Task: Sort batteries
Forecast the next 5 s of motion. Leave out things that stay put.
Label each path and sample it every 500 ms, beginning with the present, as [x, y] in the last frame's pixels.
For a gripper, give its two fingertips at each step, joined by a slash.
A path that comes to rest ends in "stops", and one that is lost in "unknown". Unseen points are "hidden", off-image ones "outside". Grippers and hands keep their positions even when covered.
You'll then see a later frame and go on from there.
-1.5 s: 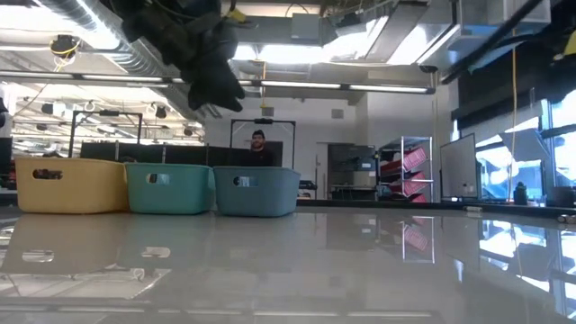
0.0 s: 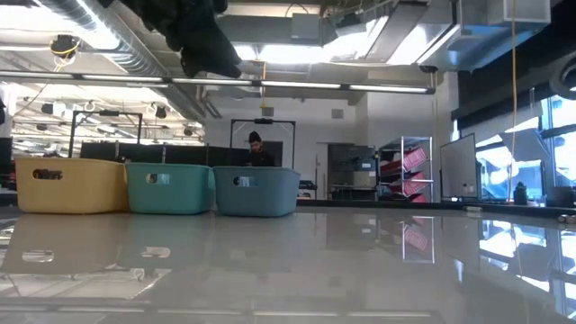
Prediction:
dark cylindrical battery: hidden hidden hidden hidden hidden hidden hidden [286, 136] [259, 136] hidden hidden
robot's left gripper: [239, 76]/[239, 64] [237, 83]/[239, 72] [239, 82]/[241, 70] [239, 84]/[243, 72] [239, 84]/[243, 72] [238, 77]/[241, 63] [209, 65]/[211, 53] [196, 69]/[196, 55] [194, 62]/[193, 45] [196, 68]/[198, 52] [196, 78]/[203, 63]
robot's right gripper: outside outside outside outside outside outside outside [288, 98]/[300, 122] [256, 133]/[272, 150] [273, 140]/[286, 155] [332, 86]/[330, 101]

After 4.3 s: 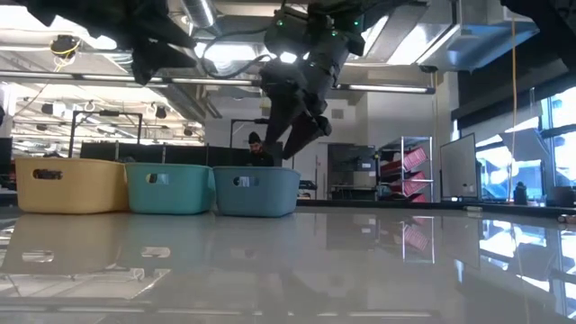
robot's left gripper: [195, 65]/[195, 49] [195, 73]/[201, 58] [208, 70]/[215, 53] [216, 88]/[225, 75] [218, 101]/[224, 89] [218, 101]/[222, 88] [221, 96]/[226, 81] [223, 91]/[227, 76] [226, 97]/[230, 85] stops
robot's right gripper: [271, 143]/[287, 158] [301, 99]/[307, 115] [359, 86]/[354, 103] [377, 99]/[380, 113] [374, 118]/[392, 126] [406, 131]/[424, 135] [450, 168]/[465, 174] [488, 161]/[494, 167] [568, 150]/[565, 154] outside outside

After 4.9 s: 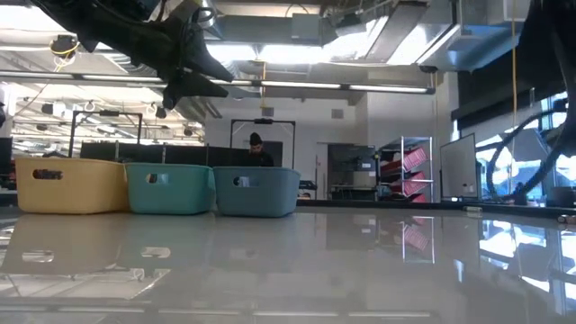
dark cylindrical battery: hidden hidden hidden hidden hidden [377, 106] [331, 84] [284, 61] [256, 49] stops
robot's left gripper: [227, 95]/[232, 82] [227, 95]/[232, 81] [227, 95]/[232, 82] [223, 78]/[227, 63] [215, 45]/[213, 25] [201, 16]/outside [225, 26]/[222, 4] [251, 45]/[253, 24] [266, 48]/[268, 26] [265, 50]/[267, 29] [265, 53]/[267, 31]
robot's right gripper: outside outside outside outside [567, 198]/[567, 198] [355, 103]/[357, 105] [271, 61]/[272, 64] [263, 45]/[263, 47] [265, 46]/[265, 48] [265, 51]/[265, 53] [263, 45]/[263, 47]

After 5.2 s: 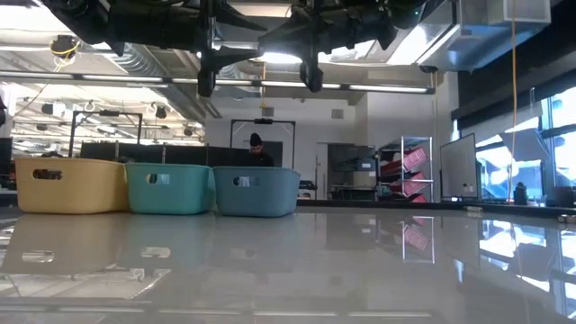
dark cylindrical battery: [255, 47] [254, 47] [254, 47] [255, 47] [258, 54] [187, 111] hidden hidden hidden hidden hidden
robot's left gripper: [265, 52]/[267, 31] [265, 53]/[267, 34] [268, 56]/[270, 43] [270, 46]/[270, 43] [270, 47]/[270, 44] [224, 93]/[225, 91] [124, 159]/[128, 158] [121, 163]/[134, 159] [186, 112]/[193, 104] [194, 107]/[201, 100] [196, 106]/[203, 98]
robot's right gripper: [263, 45]/[263, 48] [262, 47]/[262, 50] [262, 50]/[262, 52] [262, 49]/[262, 51] [262, 42]/[264, 61] [281, 58]/[285, 89] [283, 67]/[288, 97] [283, 68]/[288, 97] [315, 95]/[325, 121] [414, 172]/[433, 175] [448, 197]/[463, 193]

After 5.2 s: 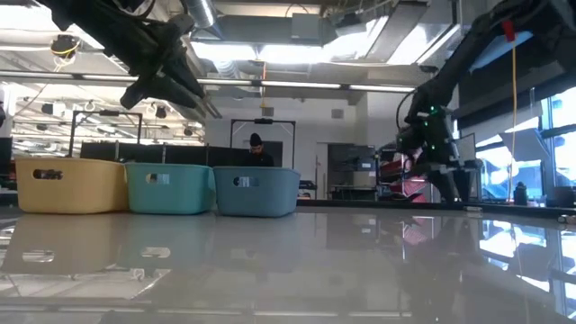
robot's left gripper: [196, 106]/[203, 98] [196, 106]/[204, 98] [204, 100]/[210, 91] [205, 98]/[210, 90] stops
robot's right gripper: [450, 204]/[463, 202] [450, 199]/[460, 197] [434, 171]/[443, 175] [456, 145]/[464, 149] outside outside outside outside outside outside outside

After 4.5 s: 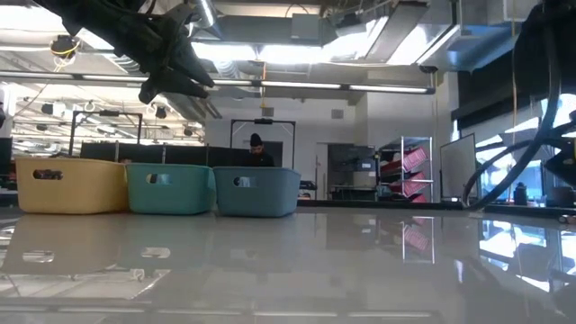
black battery with silver end: hidden hidden hidden hidden hidden hidden [505, 222] [476, 221] [451, 211] [382, 164] [327, 127]
robot's right gripper: outside outside outside outside outside outside [511, 191]/[533, 193] [452, 206]/[474, 209] [455, 235]/[459, 235] [387, 159]/[389, 160] [307, 114]/[308, 116]

